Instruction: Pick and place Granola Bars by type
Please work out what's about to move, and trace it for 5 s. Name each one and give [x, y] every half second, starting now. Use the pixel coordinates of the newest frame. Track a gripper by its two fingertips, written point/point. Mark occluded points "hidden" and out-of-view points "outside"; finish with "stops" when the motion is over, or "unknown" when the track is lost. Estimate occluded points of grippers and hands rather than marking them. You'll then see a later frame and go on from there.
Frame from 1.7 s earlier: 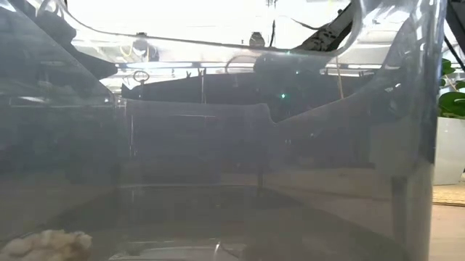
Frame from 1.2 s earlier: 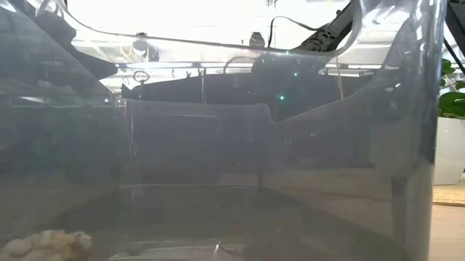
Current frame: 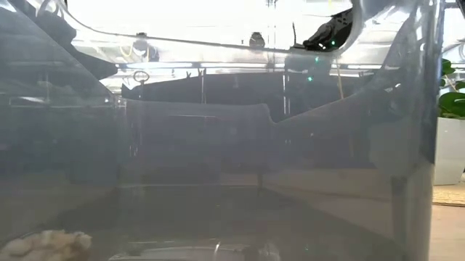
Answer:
right gripper: [282, 144]/[310, 146] [283, 152]/[310, 155] [285, 161]/[310, 164] [286, 163]/[311, 166] [288, 165]/[312, 168] [289, 167]/[312, 169] [289, 167]/[310, 169] [287, 168]/[307, 169] [285, 168]/[304, 170] [284, 168]/[301, 170] [284, 168]/[300, 170]

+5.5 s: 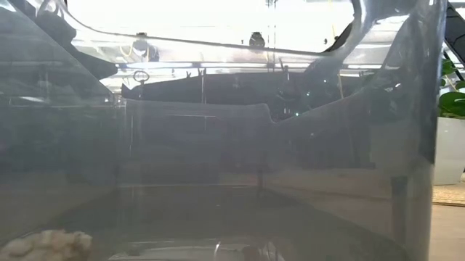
silver-green granola bar: hidden hidden hidden hidden [302, 102] [316, 93] [318, 62] [325, 16] [291, 26] [271, 25] hidden
right gripper: [285, 169]/[298, 170] [288, 170]/[296, 171] [288, 167]/[296, 169] [289, 134]/[297, 133] [295, 104]/[302, 99] [308, 94]/[316, 88] [304, 68]/[317, 56] [309, 40]/[318, 9] [304, 47]/[275, 9] [284, 46]/[257, 10] [269, 71]/[252, 46]

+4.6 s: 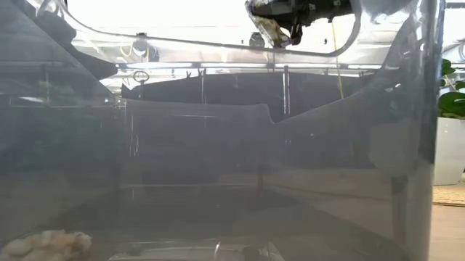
right gripper: [280, 46]/[253, 10] [267, 77]/[252, 55] [254, 108]/[251, 99] [241, 139]/[250, 144] [248, 142]/[259, 145] [246, 142]/[262, 145] [247, 145]/[268, 148] [248, 147]/[270, 150] [245, 142]/[267, 146] [210, 87]/[223, 99] [247, 50]/[265, 68]

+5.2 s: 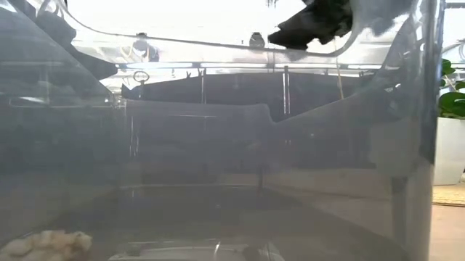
left gripper: [117, 71]/[115, 65] [117, 71]/[115, 65] [117, 71]/[115, 64] [117, 71]/[115, 64] [117, 70]/[115, 64] [117, 69]/[115, 62] [117, 67]/[115, 60] [115, 68]/[113, 60] [102, 81]/[105, 69] [69, 109]/[81, 98] [30, 138]/[56, 131]
right gripper: [269, 38]/[292, 58] [320, 44]/[327, 33] [341, 49]/[346, 40] [345, 59]/[351, 51] [349, 69]/[355, 61] [351, 71]/[357, 62] [352, 74]/[358, 64] stops

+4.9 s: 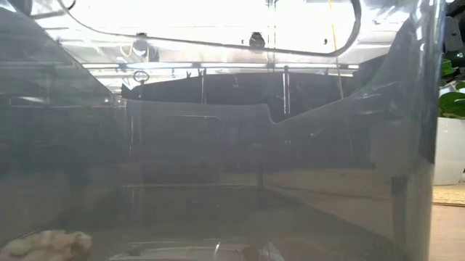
red, green and blue snack packet: hidden hidden hidden hidden hidden hidden hidden hidden [167, 36] [179, 69] [170, 62]
left gripper: [33, 134]/[58, 127] [18, 154]/[47, 149] [18, 165]/[40, 161] [21, 166]/[32, 163] [22, 162]/[29, 160] [31, 136]/[39, 132] [73, 90]/[77, 86] [131, 42]/[130, 36] [186, 31]/[176, 27] [203, 66]/[188, 62] [198, 61]/[183, 58]

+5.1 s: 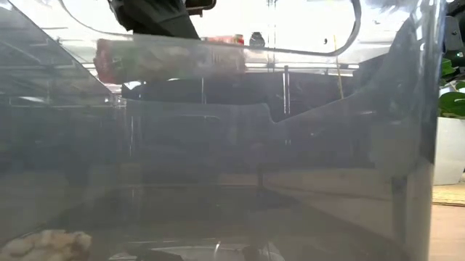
red, green and blue snack packet: [169, 59] [182, 52] [214, 130] [227, 179] [216, 183] [218, 184] [218, 184] stops
left gripper: [198, 59]/[182, 56] [209, 26]/[183, 51] [201, 31]/[169, 66] [161, 51]/[137, 73] [84, 85]/[84, 76] [44, 107]/[59, 96] [40, 133]/[63, 123] [40, 149]/[67, 141] [51, 158]/[79, 152] [69, 158]/[94, 151] [76, 130]/[96, 122]

